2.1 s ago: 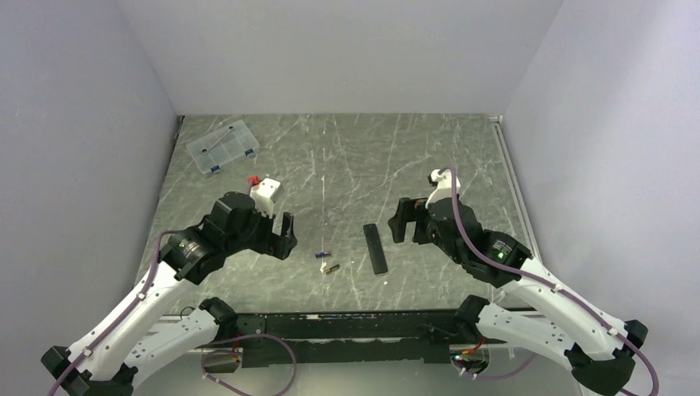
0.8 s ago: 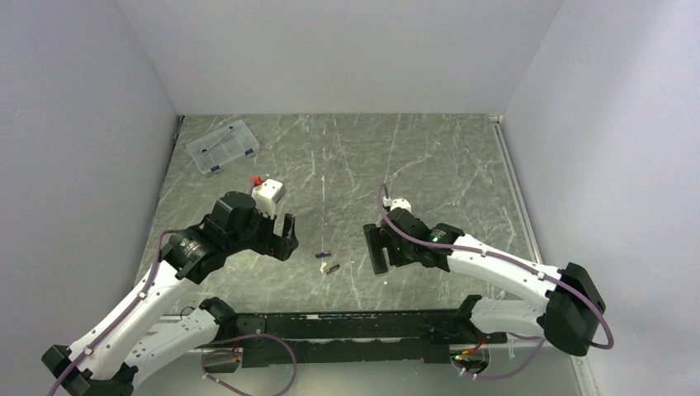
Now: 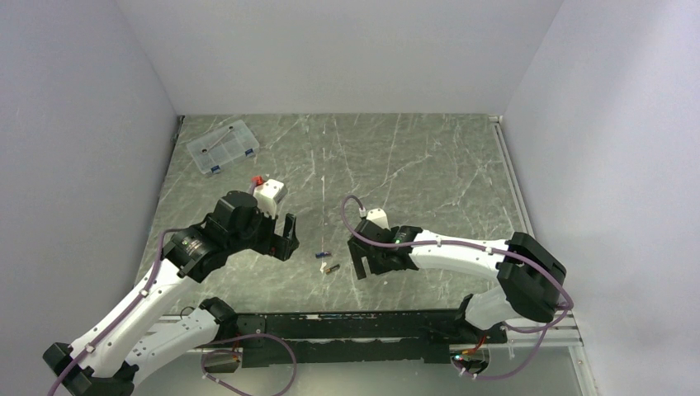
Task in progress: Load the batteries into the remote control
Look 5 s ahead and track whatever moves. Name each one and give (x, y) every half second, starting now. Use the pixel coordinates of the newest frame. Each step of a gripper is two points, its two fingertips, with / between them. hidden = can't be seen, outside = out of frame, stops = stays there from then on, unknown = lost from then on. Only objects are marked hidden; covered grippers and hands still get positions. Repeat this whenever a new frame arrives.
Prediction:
black remote control: (375, 248) (375, 248) (375, 248) (375, 248) (373, 249) (370, 249) (367, 248) (359, 250) (346, 261) (341, 268) (340, 268)
robot's left gripper: (269, 230)/(298, 242) (269, 230)/(298, 242) (270, 230)/(298, 243) (271, 231)/(299, 243) (271, 231)/(299, 243) (273, 232)/(301, 245) (287, 236)/(312, 248) (305, 248)/(329, 246) (314, 254)/(331, 244) (317, 262)/(329, 252) (323, 261)/(328, 256)
robot's right gripper: (362, 270)/(392, 261) (362, 268)/(391, 259) (365, 269)/(391, 262) (368, 268)/(387, 263) (372, 267)/(384, 264) (372, 266)/(384, 263) (369, 267)/(381, 262) (367, 271)/(377, 263) (357, 284)/(365, 272) stops

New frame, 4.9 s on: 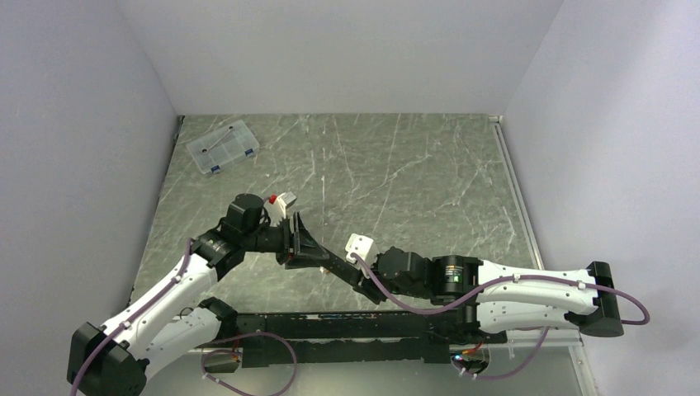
black battery cover: (358, 279) (357, 280) (357, 280) (353, 274) (349, 267) (349, 264) (350, 262) (351, 261) (353, 260) (355, 259) (363, 259)
robot's right gripper: (355, 286)/(360, 273) (354, 288)/(360, 275) (355, 289)/(361, 275) (356, 294)/(368, 265) (357, 290)/(364, 257) (349, 282)/(353, 252) (349, 277)/(351, 253) (350, 266)/(351, 255) (351, 261)/(351, 259) (352, 258)/(353, 256) (359, 257)/(359, 255)

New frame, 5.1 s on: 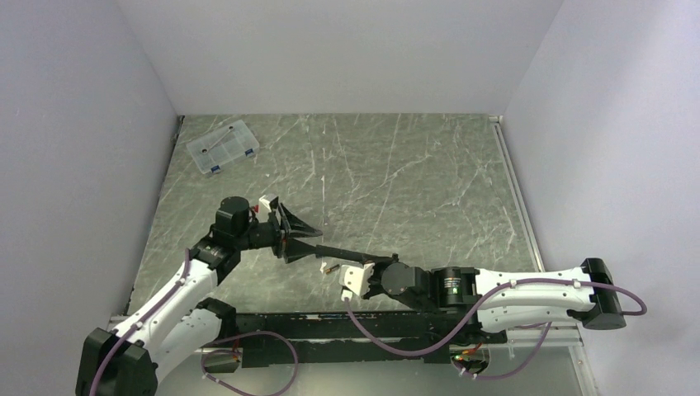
black remote control: (346, 255) (347, 253) (351, 247) (345, 251) (341, 260) (332, 256) (327, 254) stops
black battery cover: (365, 259) hidden hidden (364, 259) (363, 266) (354, 263) (349, 262) stops
robot's left gripper: (318, 248)/(321, 233) (314, 240)/(320, 230) (307, 238)/(315, 236) (303, 236)/(310, 239) (304, 237)/(309, 242) (304, 241)/(307, 248) (305, 240)/(307, 248) (307, 243)/(308, 247) stops
robot's right gripper: (362, 258)/(362, 256) (364, 259)/(365, 258) (369, 256)/(369, 255) (362, 257)/(363, 255) (357, 266)/(357, 265) (347, 260)/(347, 259) (341, 260)/(341, 259) (338, 256)/(338, 255) (338, 257)/(338, 256) (342, 254)/(341, 250) (358, 248)/(359, 240)

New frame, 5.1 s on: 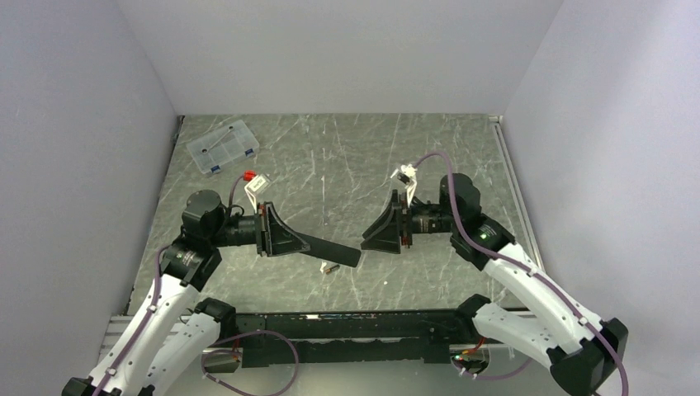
black battery cover: (348, 256) (349, 249) (347, 244) (346, 243) (346, 243) (346, 243) (346, 243) (347, 244) (350, 244) (352, 244) (358, 240)
robot's right gripper: (361, 245)/(363, 236) (379, 241)/(387, 229) (377, 239)/(384, 234) (359, 244)/(366, 241) (350, 244)/(358, 242) (347, 242)/(353, 240) (347, 242)/(351, 241) (349, 242)/(353, 241) (355, 245)/(357, 244) (366, 243)/(366, 243) (369, 243)/(370, 243)

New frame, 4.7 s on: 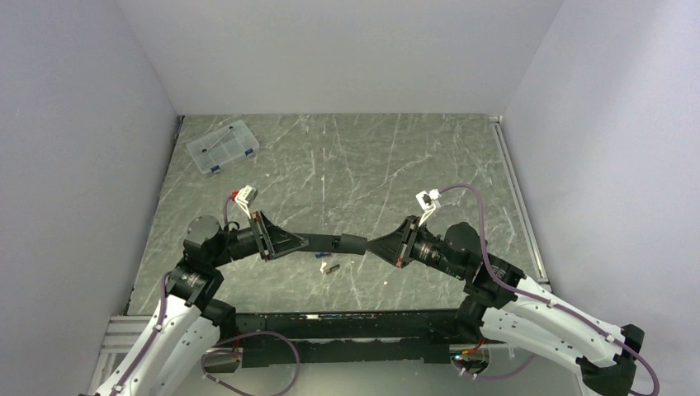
black remote control: (325, 243) (322, 246) (318, 249) (316, 252) (315, 252) (315, 254) (315, 255) (315, 256) (313, 258) (311, 258) (310, 263)
black battery cover: (353, 244) (363, 235) (372, 227) (381, 222) (391, 224) (396, 220) (398, 222) stops
robot's left gripper: (307, 241)/(308, 240) (306, 245)/(307, 244) (303, 248)/(304, 247) (302, 249)/(304, 248) (302, 250)/(303, 249) (302, 251)/(303, 251) (302, 252)/(303, 251) (302, 252)/(303, 251) (300, 256)/(301, 255) stops
robot's right gripper: (365, 243)/(366, 243) (373, 241)/(374, 241) (378, 232)/(379, 231) (387, 221)/(389, 221) (398, 223)/(399, 224) (404, 222)/(405, 223) (407, 221)/(408, 222) (407, 223)/(408, 224) stops

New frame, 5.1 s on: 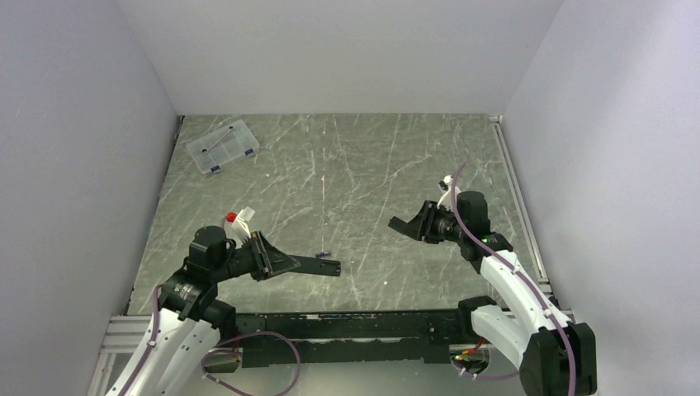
black remote control: (310, 265) (311, 277) (314, 280) (316, 280) (318, 280) (318, 285) stops
robot's left gripper: (297, 263)/(299, 262) (299, 276)/(301, 274) (303, 279)/(305, 276) (306, 275)/(307, 273) (305, 280)/(308, 276) (300, 290)/(306, 284) (297, 292)/(308, 281) (289, 292)/(307, 275) (283, 286)/(303, 268) (281, 266)/(303, 251) (268, 247)/(295, 240)
robot's right gripper: (401, 229)/(407, 230) (389, 236)/(397, 236) (389, 237)/(397, 236) (388, 237)/(397, 236) (387, 238)/(397, 237) (387, 239)/(397, 238) (382, 239)/(391, 238) (365, 232)/(376, 228) (350, 233)/(361, 226) (341, 235)/(351, 228) (324, 236)/(334, 228)

